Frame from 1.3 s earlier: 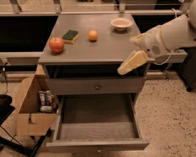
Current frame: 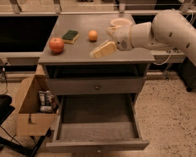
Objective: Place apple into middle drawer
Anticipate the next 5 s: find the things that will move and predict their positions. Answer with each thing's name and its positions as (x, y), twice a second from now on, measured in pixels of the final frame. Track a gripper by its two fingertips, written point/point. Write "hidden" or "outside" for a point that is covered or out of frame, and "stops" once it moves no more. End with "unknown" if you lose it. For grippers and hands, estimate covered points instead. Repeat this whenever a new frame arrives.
robot gripper: (91, 55)/(107, 29) (74, 49)/(92, 25) (57, 44)/(76, 21) (48, 45)/(67, 24) (44, 46)/(61, 29) (44, 48)/(56, 35) (47, 52)/(55, 42) stops

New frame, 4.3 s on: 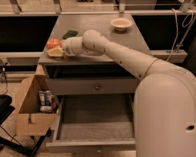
red apple: (54, 46) (54, 46) (54, 46) (54, 46) (54, 46) (54, 46) (54, 46) (53, 44) (52, 41) (54, 33) (57, 24)
robot gripper: (47, 52)/(55, 42) (47, 52)/(55, 42) (47, 52)/(55, 42) (47, 53)/(55, 42) (46, 55)/(56, 42) (45, 58)/(57, 41) (43, 59)/(58, 41) (44, 54)/(55, 39) (45, 48)/(52, 37) (47, 40)/(55, 29) (47, 31)/(58, 19)

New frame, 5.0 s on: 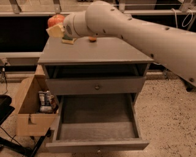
red apple: (57, 24) (56, 42) (62, 73) (67, 90) (68, 93) (71, 94) (79, 94) (85, 100) (91, 105) (90, 106) (89, 110)
robot gripper: (47, 31)/(58, 19) (44, 51)/(56, 37) (50, 81)/(63, 69) (56, 97)/(67, 86) (56, 99)/(68, 88) (62, 100)/(71, 90) (71, 100)/(79, 90) (78, 105)/(85, 96) (85, 110)/(91, 101) (85, 112)/(90, 102) (84, 116)/(88, 105)

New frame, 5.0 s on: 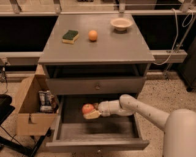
red apple: (89, 110) (89, 114) (91, 117) (91, 118) (91, 118) (91, 119) (90, 120) stops
robot gripper: (84, 116)/(88, 105) (86, 120)/(88, 109) (87, 124)/(90, 113) (87, 124)/(90, 114) (87, 125)/(90, 114) (87, 125)/(90, 114) (88, 128)/(90, 114) (89, 129)/(90, 113) (90, 131)/(90, 113) stops

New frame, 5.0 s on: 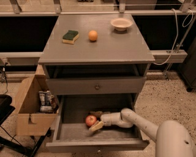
red apple: (91, 121) (91, 120) (91, 119) (91, 119) (91, 119) (91, 112) (92, 103) (85, 104) (70, 114) (73, 110) (76, 106)
robot gripper: (90, 131)/(90, 113) (89, 130)/(90, 113) (89, 129)/(90, 113) (89, 129)/(90, 112) (88, 127)/(90, 113) (87, 118)/(90, 106) (87, 109)/(91, 97) (87, 109)/(90, 95) (87, 114)/(91, 95) (95, 123)/(100, 101) (102, 133)/(110, 107)

